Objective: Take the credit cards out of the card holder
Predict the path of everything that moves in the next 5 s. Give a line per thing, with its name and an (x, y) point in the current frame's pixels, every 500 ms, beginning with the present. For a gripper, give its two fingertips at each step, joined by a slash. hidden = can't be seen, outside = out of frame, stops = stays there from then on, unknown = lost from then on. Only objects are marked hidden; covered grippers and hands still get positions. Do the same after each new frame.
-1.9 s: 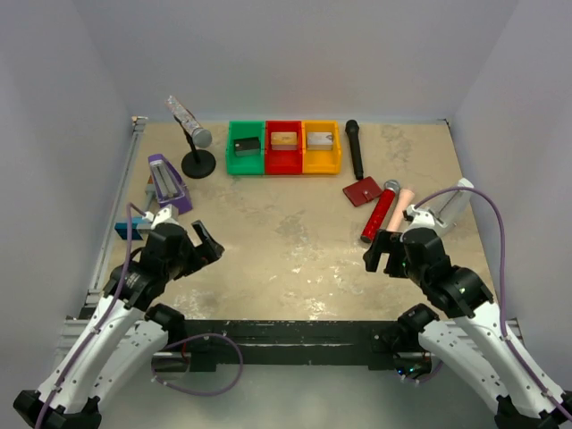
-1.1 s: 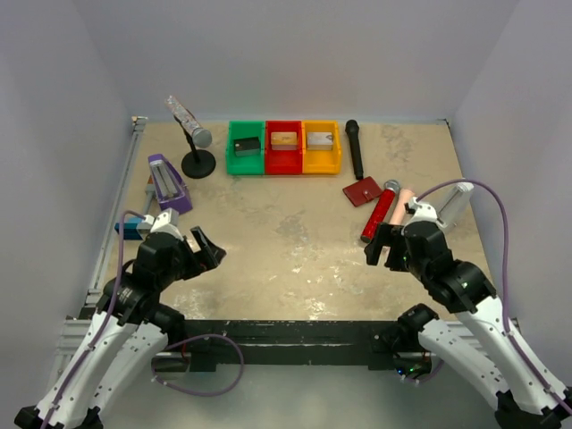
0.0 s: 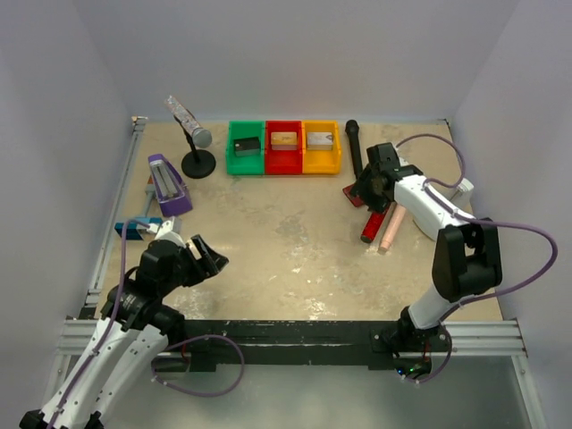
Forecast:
robot's left gripper: (207, 268)/(226, 259) (203, 268)/(221, 258) (201, 268)/(219, 258) (209, 263)/(226, 254) (265, 219)/(287, 214) (336, 203)/(355, 196) (346, 204)/(363, 195) (348, 204)/(361, 196) stops
robot's right gripper: (353, 198)/(369, 208) (350, 196)/(363, 209) (365, 185)/(374, 192) (367, 177)/(385, 189) (374, 186)/(396, 199) (375, 217)/(396, 227) (372, 236)/(393, 244) (369, 243)/(390, 252) stops

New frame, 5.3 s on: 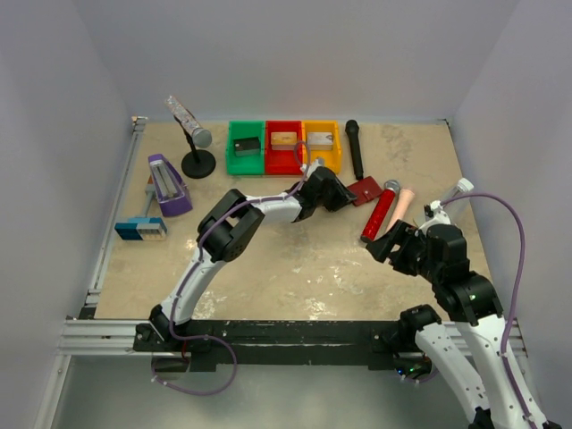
red card holder: (364, 191) (361, 192) (337, 201) (311, 226) (288, 256) (288, 256) (288, 256) (288, 256) (288, 256) (289, 257) (294, 260)
robot's left gripper: (350, 200)/(355, 197) (351, 200)/(351, 200) (333, 203)/(333, 203) (291, 246)/(291, 246) (276, 266)/(277, 265) (264, 268)/(278, 260) (227, 253)/(249, 247) (241, 252)/(246, 252) (255, 247)/(258, 247) (267, 252)/(269, 252) (275, 263)/(277, 263)
robot's right gripper: (368, 245)/(388, 253) (367, 247)/(387, 255) (369, 246)/(389, 254) (360, 257)/(379, 261) (345, 273)/(364, 275) (341, 274)/(362, 274) (334, 265)/(358, 263) (313, 273)/(327, 273) (309, 276)/(321, 276) (311, 265)/(322, 266) (309, 260)/(319, 260)

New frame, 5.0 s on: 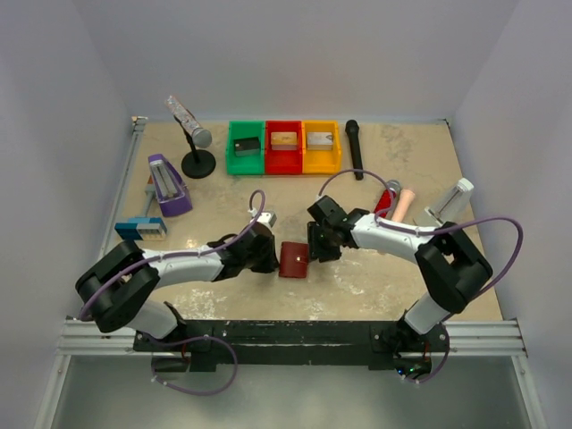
robot's left gripper: (276, 264)/(278, 264) (255, 265)/(262, 265) (244, 262)/(268, 261) (264, 265)/(276, 265) (269, 263)/(279, 262) (270, 265)/(278, 265) (272, 266)/(278, 266) (264, 268)/(277, 266) (259, 254)/(272, 254) (273, 260)/(282, 263) (285, 257)/(290, 261)
robot's right gripper: (309, 260)/(319, 260) (320, 253)/(336, 252) (319, 264)/(347, 259) (298, 270)/(316, 270) (300, 269)/(312, 270) (300, 269)/(307, 271) (302, 271)/(304, 271) (306, 273)/(306, 273) (311, 271)/(311, 271) (310, 274)/(310, 274) (309, 276)/(309, 276)

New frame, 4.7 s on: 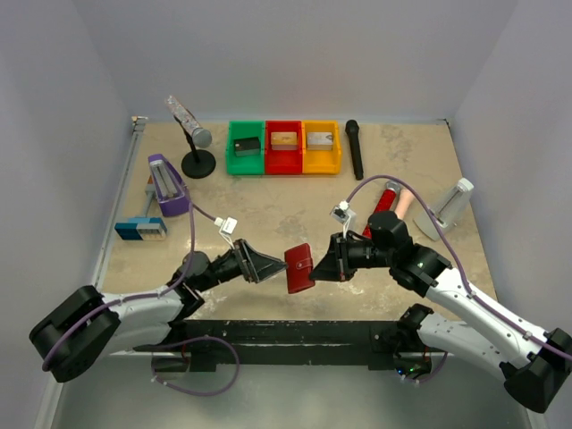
red card holder: (299, 268) (299, 268) (299, 269) (299, 270) (296, 269) (293, 269) (292, 269) (291, 269) (291, 270) (297, 262) (286, 262)
robot's right gripper: (310, 275)/(310, 275) (309, 275)/(309, 275) (309, 276)/(309, 276) (309, 277)/(309, 277) (309, 277)/(309, 277) (309, 277)/(309, 277) (308, 277)/(308, 277) (308, 277)/(308, 277) (309, 281)/(312, 278) (320, 272)/(331, 262) (311, 257)/(334, 246)

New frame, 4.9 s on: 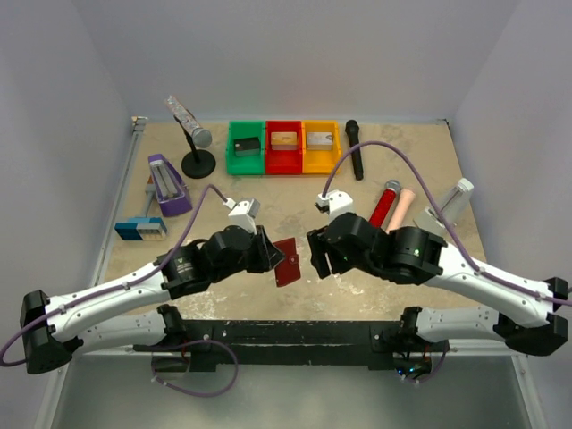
robot's right gripper: (314, 259)/(336, 248) (299, 258)/(322, 246) (293, 259)/(316, 248) (290, 261)/(309, 252) (294, 261)/(306, 254) (294, 262)/(303, 256) (292, 263)/(297, 260) (294, 263)/(294, 263) stops

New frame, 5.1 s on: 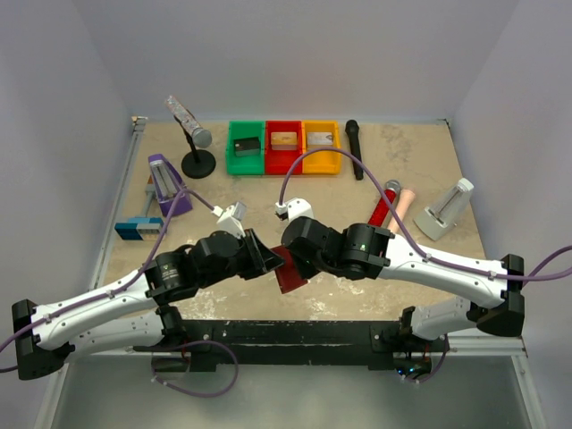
red card holder: (289, 269) (286, 268) (282, 267) (283, 272) (284, 276) (287, 282) (288, 290) (288, 290) stops
robot's left gripper: (280, 261)/(283, 260) (278, 261)/(281, 260) (272, 259)/(275, 259) (276, 266)/(278, 267) (277, 269)/(279, 271) (279, 274)/(280, 277) (284, 285)/(284, 289) stops
robot's right gripper: (298, 261)/(298, 261) (306, 260)/(306, 260) (306, 260)/(318, 253) (290, 283)/(296, 275) (302, 279)/(305, 276) (304, 280)/(307, 276) (308, 289)/(312, 283) (307, 296)/(311, 283) (305, 299)/(308, 283) (309, 291)/(312, 274) (308, 285)/(313, 270)

